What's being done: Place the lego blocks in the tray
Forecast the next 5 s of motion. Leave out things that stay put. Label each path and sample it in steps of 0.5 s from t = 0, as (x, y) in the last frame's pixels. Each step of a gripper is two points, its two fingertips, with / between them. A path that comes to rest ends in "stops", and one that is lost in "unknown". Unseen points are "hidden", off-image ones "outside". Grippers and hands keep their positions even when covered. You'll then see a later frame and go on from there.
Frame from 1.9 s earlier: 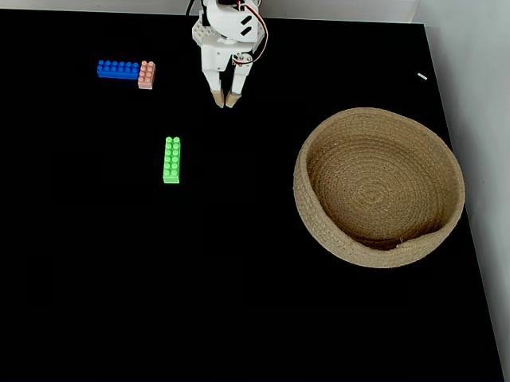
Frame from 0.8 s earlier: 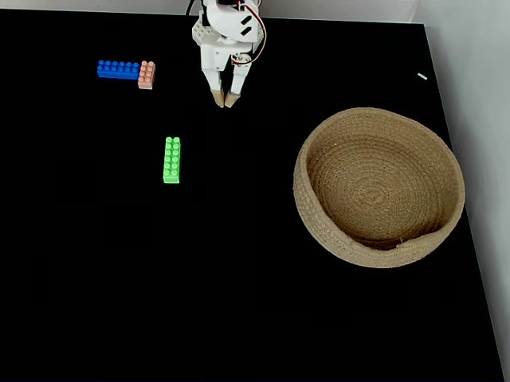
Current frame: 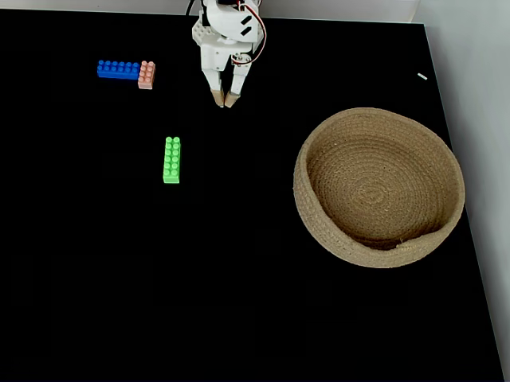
green lego block: (172, 160) (172, 160) (172, 160) (172, 160) (172, 160) (172, 160) (172, 160) (190, 158) (208, 156) (259, 162) (359, 178)
white robot gripper: (222, 106)/(228, 106) (224, 106)/(230, 106) (209, 104)/(238, 105) (185, 107)/(233, 109) (161, 118)/(213, 121) (154, 134)/(205, 135) (147, 149)/(196, 150) (170, 153)/(210, 156) (193, 157)/(225, 161) (231, 159)/(263, 158) (291, 156)/(338, 142)

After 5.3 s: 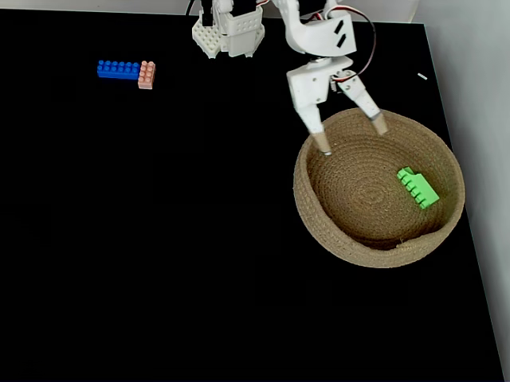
white robot gripper: (328, 154)/(382, 133) (163, 118)/(214, 126) (132, 88)/(181, 98) (122, 85)/(168, 96) (124, 85)/(167, 95) (124, 86)/(156, 96) (120, 88)/(148, 99) (119, 89)/(149, 102) (125, 88)/(154, 98) (129, 84)/(158, 93) (131, 84)/(153, 91)

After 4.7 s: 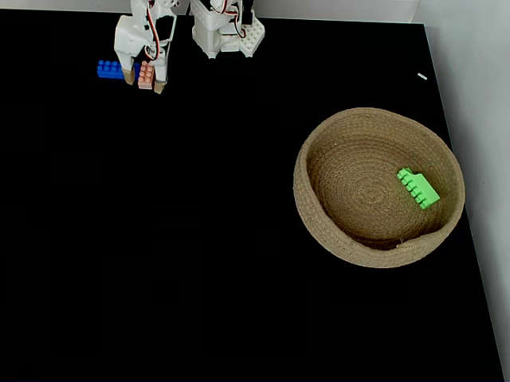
pink lego block: (147, 75) (143, 74) (153, 90) (244, 139) (379, 191) (403, 205) stops
white robot gripper: (131, 84)/(158, 92) (131, 84)/(150, 91) (142, 99)/(160, 107) (225, 139)/(254, 138) (332, 150)/(383, 127) (199, 148)/(260, 148) (102, 84)/(120, 113) (113, 64)/(123, 95) (120, 55)/(125, 86) (124, 53)/(123, 85) (127, 55)/(126, 85)

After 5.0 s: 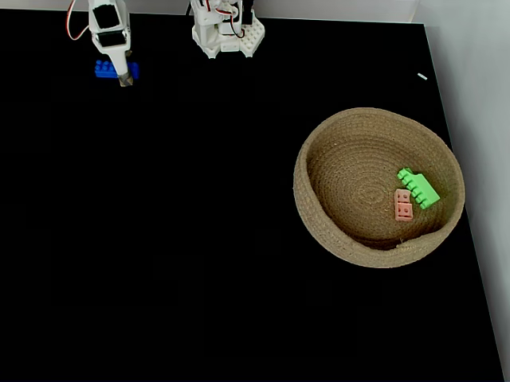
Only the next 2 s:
blue lego block: (116, 69) (116, 68) (101, 91) (290, 126) (339, 154)
white robot gripper: (127, 55)/(126, 85) (119, 61)/(120, 80) (100, 81)/(109, 102) (279, 128)/(305, 128) (331, 131)/(375, 111)

